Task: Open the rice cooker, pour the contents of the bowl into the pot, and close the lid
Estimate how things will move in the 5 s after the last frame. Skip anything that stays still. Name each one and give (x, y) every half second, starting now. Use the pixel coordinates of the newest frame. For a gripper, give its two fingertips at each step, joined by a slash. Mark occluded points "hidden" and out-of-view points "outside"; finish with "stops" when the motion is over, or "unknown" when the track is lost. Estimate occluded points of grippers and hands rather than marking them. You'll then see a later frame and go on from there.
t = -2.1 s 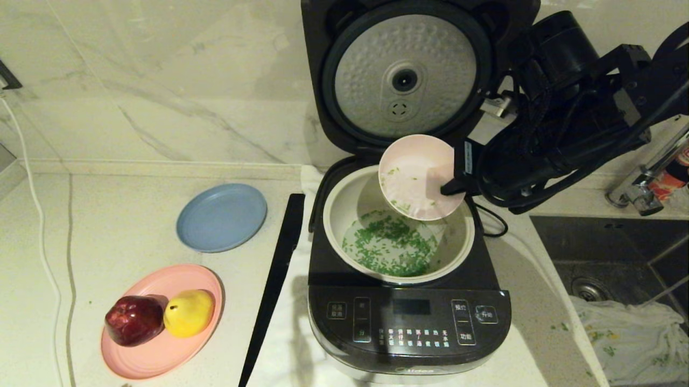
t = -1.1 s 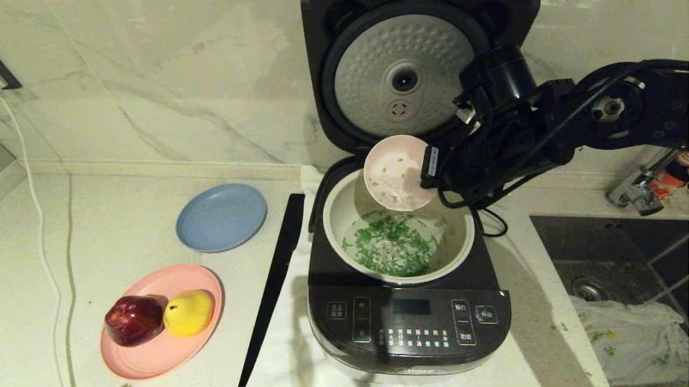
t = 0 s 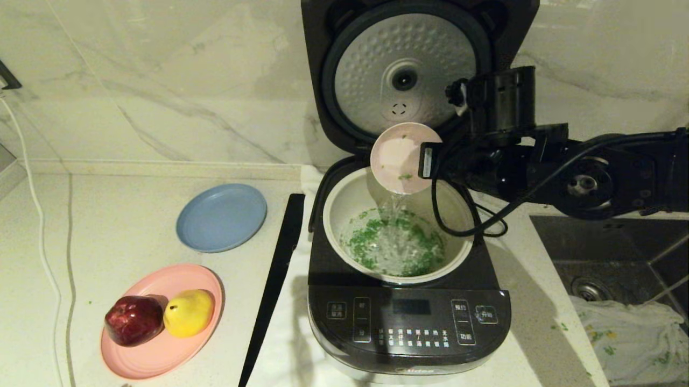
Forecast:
pink bowl: (408, 158) (409, 149) (404, 153) (407, 143) (426, 127) (444, 140) (536, 187) (596, 298) (559, 351) (530, 352) (525, 350)
black robot gripper: (419, 172)/(424, 177) (419, 171)/(424, 177) (413, 180)/(419, 185) (416, 170)/(422, 175) (434, 154)/(440, 160) (459, 156)/(466, 164) (548, 202)/(557, 209) (610, 312)/(619, 316) (577, 369)/(585, 373) (547, 370)/(556, 375) (555, 333)/(582, 355)

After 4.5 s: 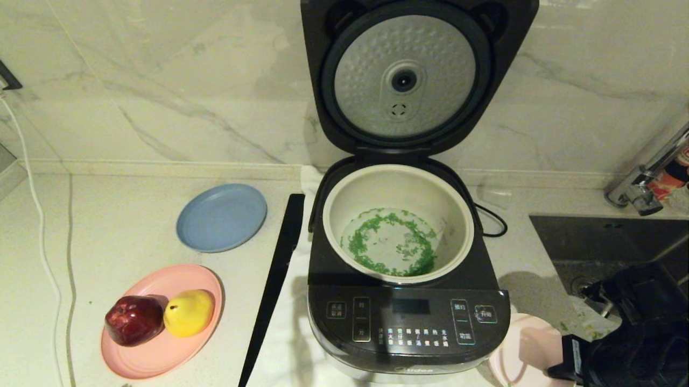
black robot gripper: (547, 372)/(554, 376) (555, 336)/(580, 357) (566, 303)/(607, 338) (594, 292)/(636, 328) (622, 282)/(665, 318) (638, 271)/(682, 306) (618, 260)/(664, 279) (604, 246)/(652, 259) (597, 240)/(644, 250) (592, 237)/(637, 244) (586, 234)/(631, 238)

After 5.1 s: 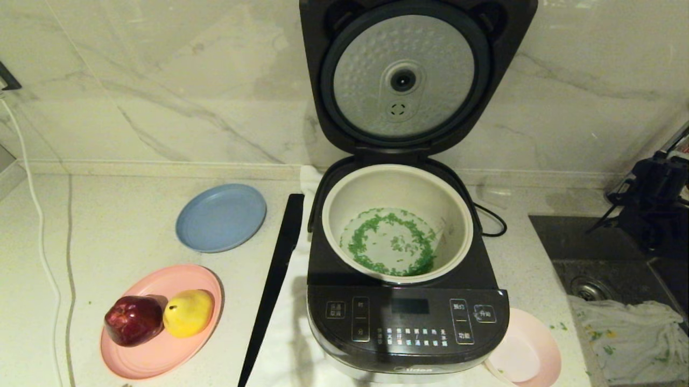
black rice cooker lid: (409, 67) (409, 67) (409, 67) (409, 67) (409, 67) (409, 67) (409, 67) (409, 67) (410, 67) (416, 88) (414, 174)
black robot gripper: (586, 233)/(630, 238) (583, 224)/(597, 226) (577, 173)/(580, 176) (568, 101)/(570, 106) (557, 48)/(558, 53) (528, 41)/(529, 47) (504, 49)/(505, 55) (495, 62)/(496, 67) (494, 58)/(495, 64) (510, 76)/(511, 81) (476, 146)/(477, 152)

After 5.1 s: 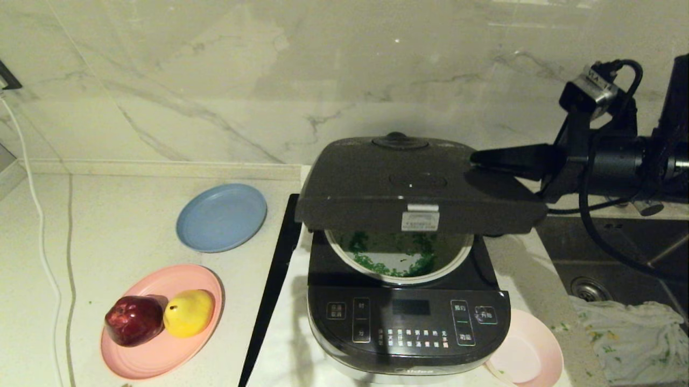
black rice cooker lid: (413, 186) (407, 208) (403, 221) stops
black robot gripper: (470, 156)/(472, 161) (462, 213)/(463, 218) (453, 244)/(454, 248) (483, 236)/(484, 241) (510, 279)/(511, 284) (502, 311)/(503, 316) (483, 313)/(484, 318) (470, 305)/(471, 310) (468, 302)/(469, 307) (475, 300)/(476, 305) (479, 286)/(480, 291)

